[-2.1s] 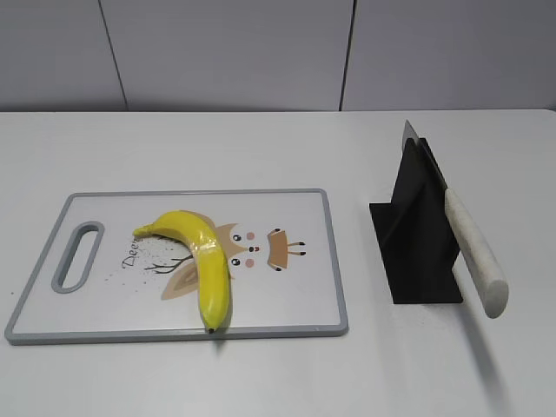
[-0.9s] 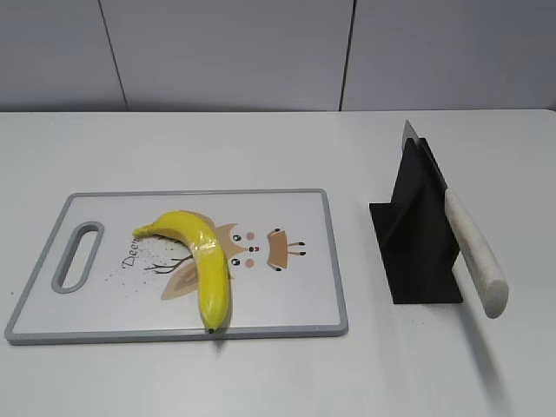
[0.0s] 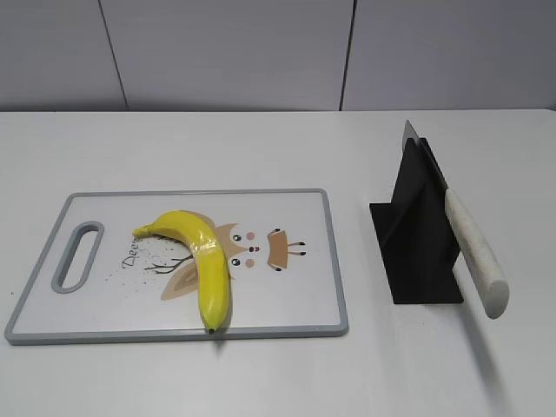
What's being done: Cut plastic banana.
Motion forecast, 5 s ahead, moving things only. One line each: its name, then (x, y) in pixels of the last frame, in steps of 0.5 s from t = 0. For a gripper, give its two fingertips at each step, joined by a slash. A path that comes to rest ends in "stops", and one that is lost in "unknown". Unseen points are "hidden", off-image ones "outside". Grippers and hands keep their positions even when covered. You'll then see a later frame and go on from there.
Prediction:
white-handled kitchen knife: (449, 208) (449, 208) (449, 208) (449, 208) (449, 208) (450, 209) (455, 207) (465, 196) (484, 153) (481, 93) (429, 40)
robot's right gripper: outside outside outside (485, 235)/(553, 226) (439, 256)/(500, 248) (454, 269)/(476, 267) (456, 270)/(477, 267) (464, 243)/(485, 242) (485, 208)/(507, 208) (496, 142)/(519, 140) (447, 76)/(466, 68)

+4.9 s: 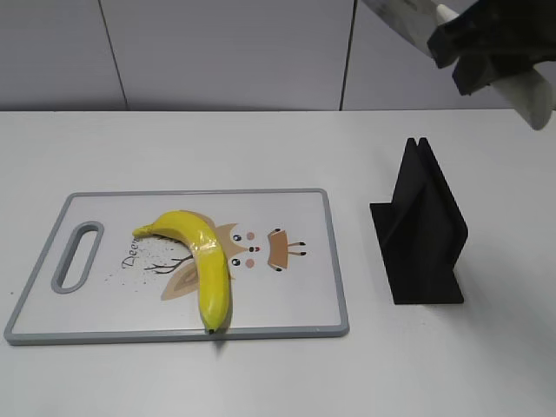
white-handled kitchen knife: (447, 42) (374, 40) (291, 113) (240, 143) (215, 155) (218, 175) (227, 213) (230, 230) (232, 212) (219, 159) (219, 154)
robot's left gripper: outside outside outside/(0, 71) (95, 90)/(94, 143) (126, 139)/(122, 184) (128, 179)/(128, 180) (143, 226)/(143, 227) (157, 258)/(157, 259) (151, 233)/(151, 234) (124, 182)/(124, 182) (122, 148)/(131, 192)
robot's right gripper: (464, 86)/(485, 80) (400, 72)/(414, 61) (347, 132)/(352, 119) (302, 162)/(301, 148) (291, 163)/(289, 149) (288, 164)/(287, 150) (294, 208)/(293, 195) (299, 245)/(297, 233) (298, 218)/(296, 205) (296, 164)/(293, 149) (292, 164)/(290, 150)

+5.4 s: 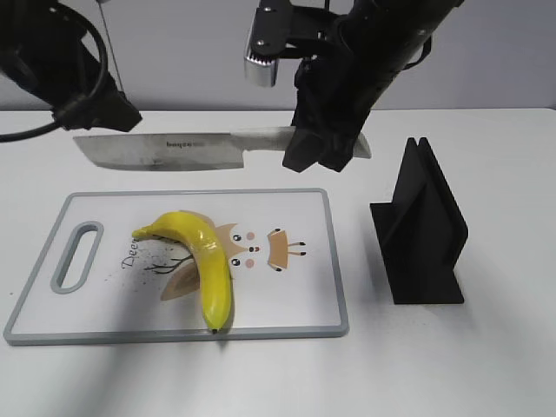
white-handled kitchen knife: (219, 149) (291, 103) (341, 123) (437, 122) (493, 155) (475, 169) (457, 184) (452, 204) (447, 208) stops
robot's left gripper: (114, 85)/(139, 133) outside outside outside outside stops
robot's right gripper: (291, 163)/(292, 150) (323, 126)/(334, 117) (354, 147)/(369, 142) (430, 155)/(450, 155) (496, 195)/(518, 196) (477, 196)/(499, 197) (457, 224)/(478, 224) (434, 241)/(484, 242) (474, 190)/(544, 170) outside outside

